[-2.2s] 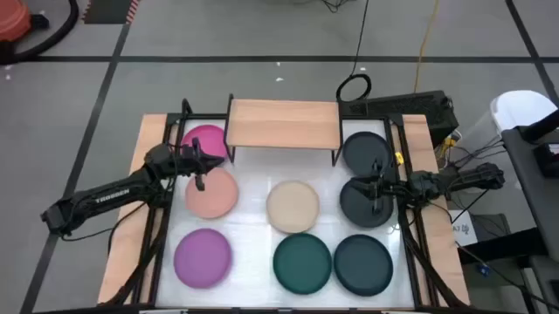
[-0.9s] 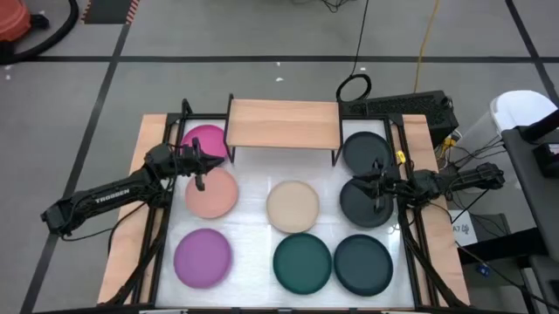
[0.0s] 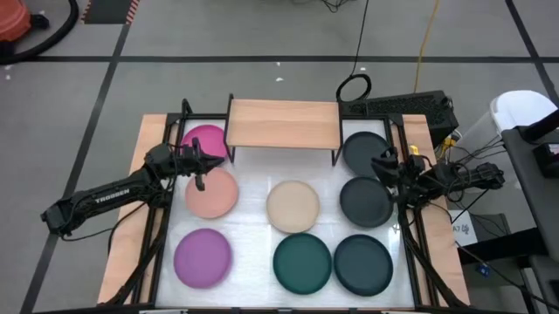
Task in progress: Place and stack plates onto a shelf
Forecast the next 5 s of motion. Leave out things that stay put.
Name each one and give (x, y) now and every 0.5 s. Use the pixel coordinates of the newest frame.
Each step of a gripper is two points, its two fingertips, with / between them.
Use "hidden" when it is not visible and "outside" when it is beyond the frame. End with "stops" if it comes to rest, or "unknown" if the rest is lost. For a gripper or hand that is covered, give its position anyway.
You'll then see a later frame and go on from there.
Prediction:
dark gray plate: (366, 154) (366, 154) (366, 154) (366, 154) (366, 154) (366, 154) (365, 153) (364, 153) (362, 153) (361, 154) (366, 134)
robot's right gripper: (367, 167)/(367, 161) (363, 168)/(363, 162) (345, 176)/(346, 170) (339, 177)/(341, 171) (350, 173)/(352, 168) (352, 164)/(356, 159) (349, 165)/(352, 162) (345, 168)/(348, 165) (343, 169)/(347, 165) (347, 173)/(350, 170) (351, 160)/(352, 160)

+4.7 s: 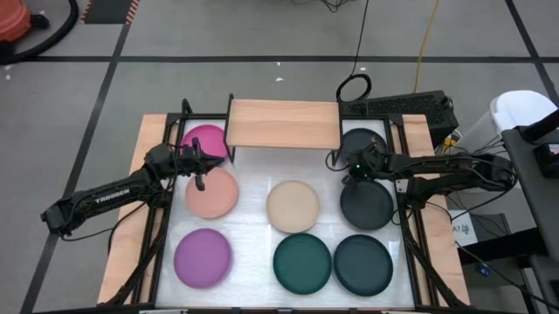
dark gray plate: (362, 151) (368, 123) (356, 109) (319, 118) (313, 122) stops
robot's left gripper: (225, 160)/(225, 160) (225, 160)/(225, 160) (225, 160)/(225, 160) (225, 160)/(225, 160) (225, 160)/(225, 160) (225, 160)/(225, 160) (225, 160)/(225, 160) (225, 160)/(225, 160) (225, 160)/(225, 160) (222, 150)/(222, 151) (217, 135)/(217, 135)
robot's right gripper: (349, 169)/(351, 168) (354, 146)/(354, 146) (336, 121)/(336, 121) (307, 141)/(307, 141) (306, 144)/(306, 142) (306, 146)/(306, 145) (335, 155)/(335, 153) (343, 163)/(343, 162) (345, 163)/(345, 162) (345, 167)/(345, 166) (345, 168)/(345, 167)

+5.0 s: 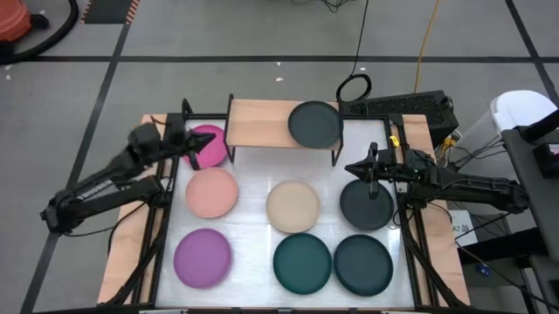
robot's left gripper: (217, 135)/(217, 135) (197, 145)/(197, 145) (201, 159)/(201, 160) (202, 165)/(205, 170) (200, 164)/(204, 170) (190, 158)/(194, 164) (190, 158)/(195, 164) (200, 160)/(205, 165) (195, 166)/(201, 169) (197, 166)/(203, 170) (200, 164)/(206, 168)

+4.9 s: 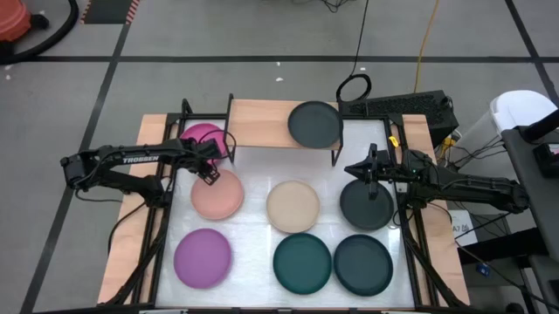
magenta plate: (204, 145) (204, 144) (217, 114) (230, 84) (287, 87) (321, 106) (309, 113) (307, 117) stops
robot's left gripper: (200, 165)/(205, 170) (198, 167)/(204, 172) (202, 151)/(202, 151) (218, 104)/(218, 104) (286, 117)/(286, 117) (309, 133)/(309, 133) (296, 138)/(296, 138) (300, 133)/(300, 137) (301, 121)/(302, 131) (283, 108)/(287, 117) (263, 106)/(268, 112)
robot's right gripper: (344, 169)/(344, 168) (344, 169)/(344, 168) (344, 169)/(344, 168) (345, 168)/(345, 167) (359, 164)/(359, 163) (359, 165)/(359, 164) (359, 165)/(359, 164) (358, 166)/(358, 165) (357, 167)/(357, 166) stops

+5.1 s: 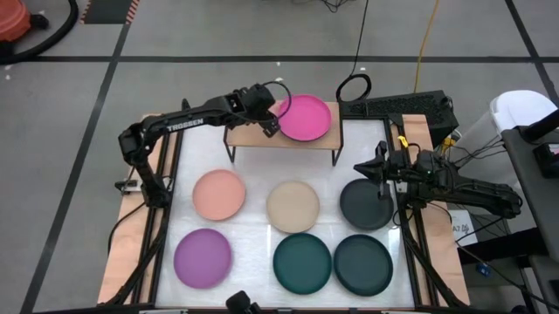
dark gray plate: (366, 204) (366, 204) (366, 204) (366, 204) (366, 204) (366, 204) (366, 204) (366, 204) (362, 205) (357, 204) (349, 191)
robot's left gripper: (265, 107)/(271, 113) (274, 111)/(279, 118) (269, 105)/(274, 111) (264, 121)/(270, 128) (264, 146)/(269, 154) stops
robot's right gripper: (354, 167)/(354, 166) (354, 167)/(354, 166) (353, 168)/(353, 167) (353, 169)/(353, 168) (351, 162)/(351, 161) (342, 173)/(342, 172) (354, 185)/(354, 182) (348, 193)/(347, 184) (350, 190)/(349, 182) (354, 178)/(354, 178) (355, 165)/(355, 165)

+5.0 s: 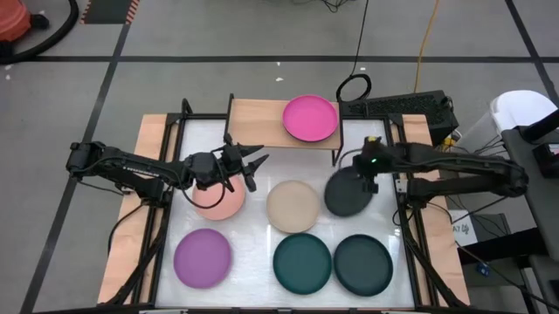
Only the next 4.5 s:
dark gray plate: (349, 191) (320, 140) (305, 107) (307, 110) (308, 113) stops
beige plate: (293, 207) (293, 207) (293, 207) (293, 207) (293, 207) (293, 207) (293, 207) (293, 207) (291, 199) (305, 150)
robot's left gripper: (264, 146)/(269, 154) (264, 146)/(269, 154) (264, 146)/(269, 154) (264, 146)/(269, 154) (266, 149)/(270, 157) (273, 166)/(275, 175) (280, 188)/(281, 197) (273, 215)/(269, 223) (274, 214)/(272, 217) (287, 179)/(287, 179)
robot's right gripper: (355, 165)/(355, 165) (343, 114)/(343, 114) (329, 89)/(329, 89) (336, 91)/(337, 91) (338, 94)/(341, 90) (344, 142)/(344, 139) (348, 171)/(347, 167) stops

